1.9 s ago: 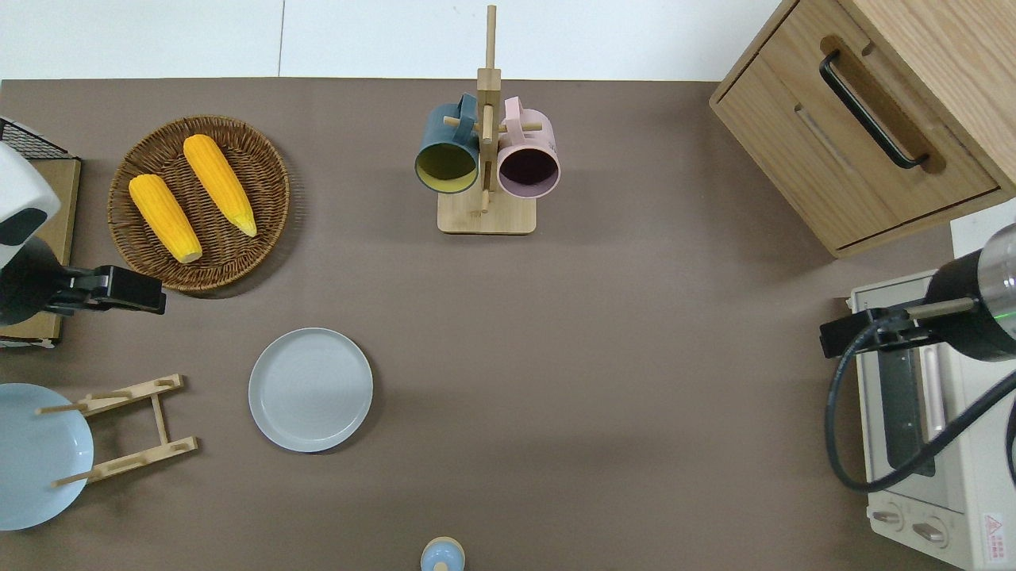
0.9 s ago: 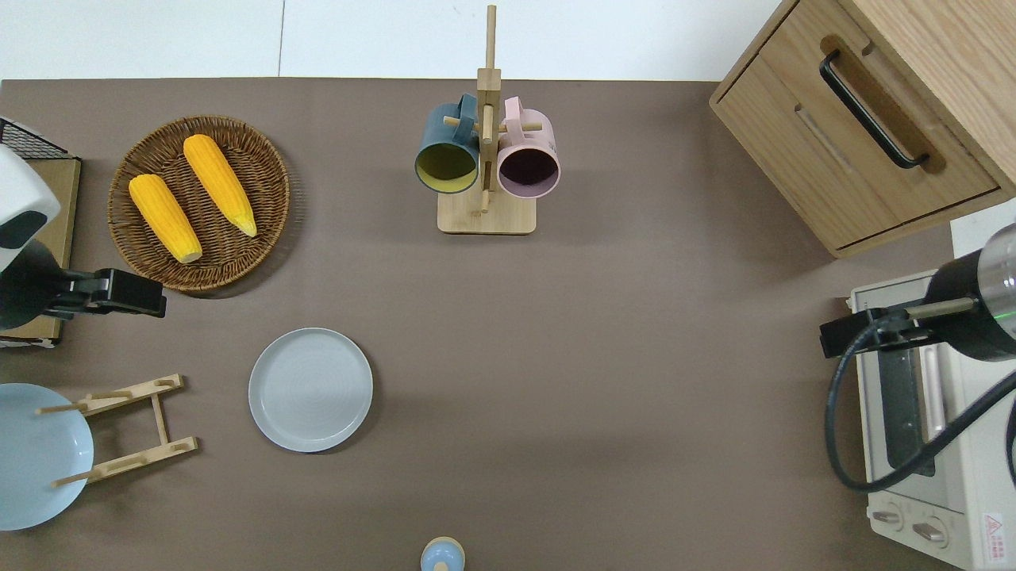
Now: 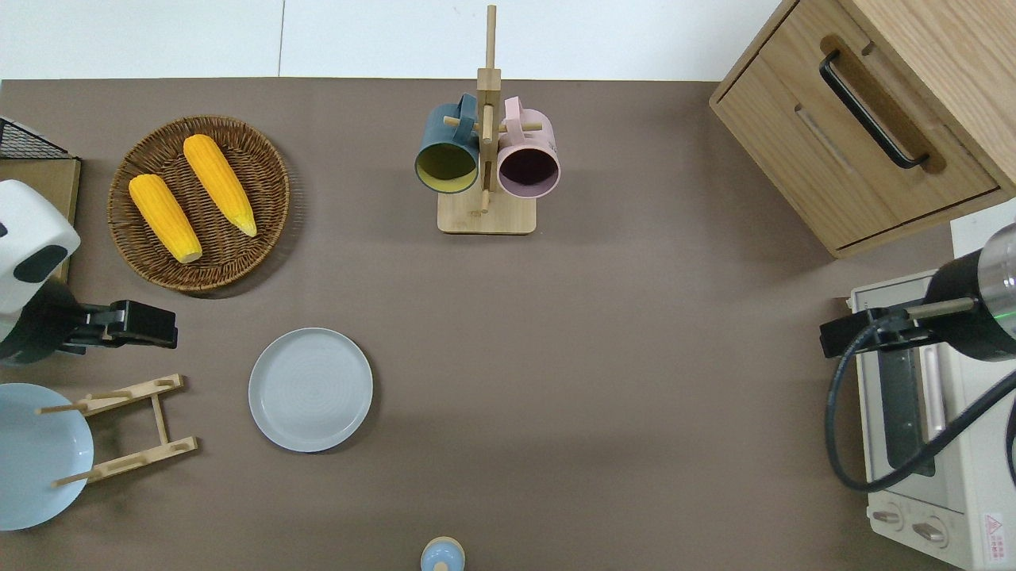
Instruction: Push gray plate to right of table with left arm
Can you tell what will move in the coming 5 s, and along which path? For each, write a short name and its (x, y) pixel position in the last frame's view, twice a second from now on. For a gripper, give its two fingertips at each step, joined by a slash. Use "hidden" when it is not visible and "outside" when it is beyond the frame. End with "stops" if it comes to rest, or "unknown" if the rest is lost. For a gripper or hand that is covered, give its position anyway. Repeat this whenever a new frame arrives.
robot's left gripper: (174, 355)/(90, 362) (195, 368)/(117, 374) (215, 376)/(141, 383) (230, 381)/(161, 387) (244, 383)/(178, 389) (257, 393)/(194, 398) (271, 400)/(212, 405) (284, 403)/(227, 407) (286, 403)/(230, 407) (268, 404)/(253, 405) (262, 402)/(259, 402)

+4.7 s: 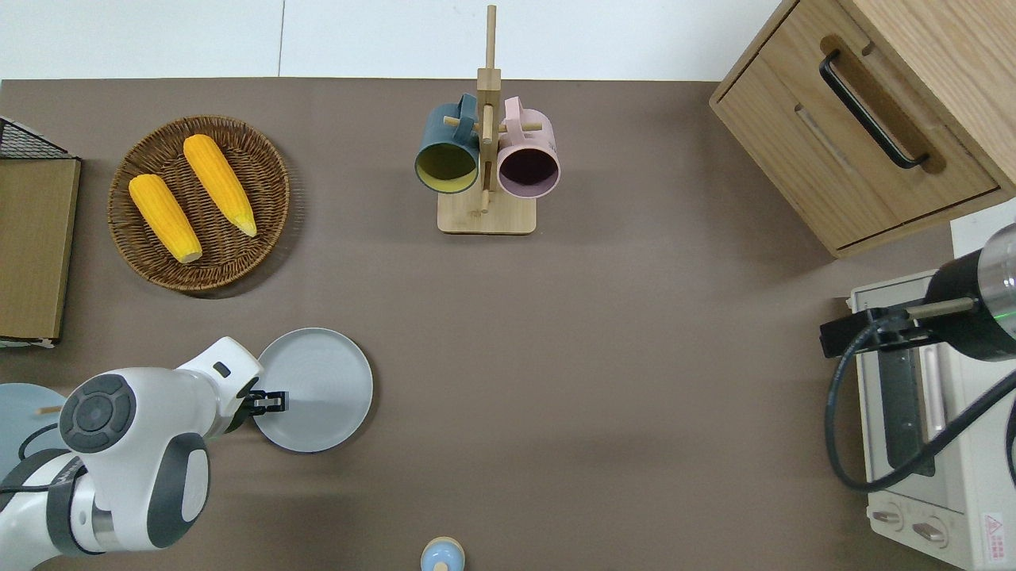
gray plate: (311, 389) (330, 391) (349, 393) (380, 392) (417, 388) (444, 387) (489, 389) (529, 392) (573, 395) (617, 398) (635, 399)
robot's left gripper: (262, 402)/(259, 403) (262, 401)/(261, 401) (291, 403)/(290, 403) (321, 401)/(320, 401) (366, 396)/(365, 396) (399, 397)/(398, 398) (436, 401)/(436, 401) (481, 405)/(480, 405) (526, 408)/(525, 408) (558, 413)/(558, 413) (580, 416)/(580, 416)

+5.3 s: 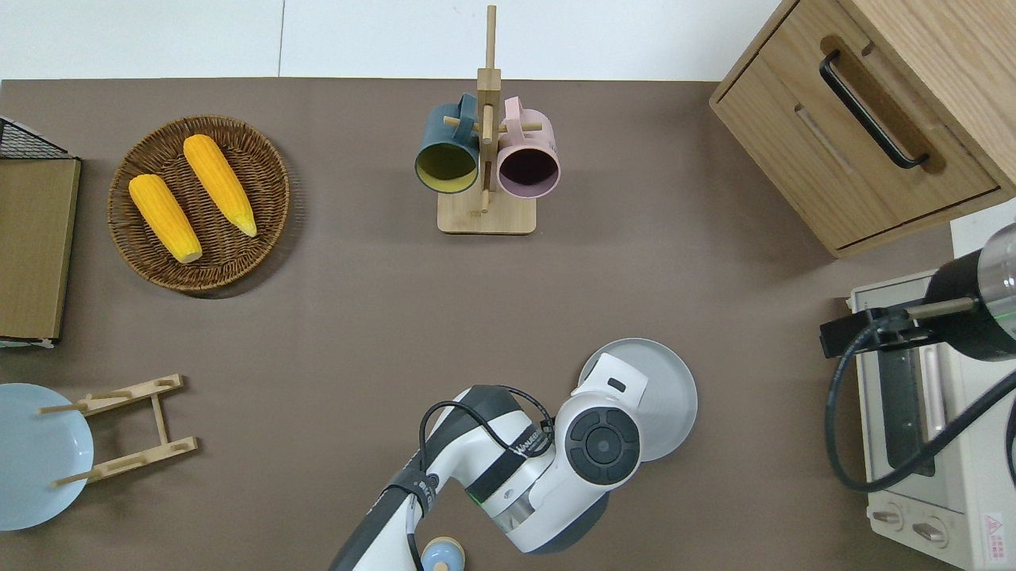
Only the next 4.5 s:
robot's left gripper: (581, 416)/(580, 416) (604, 409)/(568, 419) (609, 404)/(555, 419) (586, 396)/(531, 409) (536, 378)/(476, 387) (450, 370)/(382, 375) (368, 371)/(295, 373) (261, 373)/(184, 373) (205, 371)/(122, 373) (188, 374)/(104, 376)

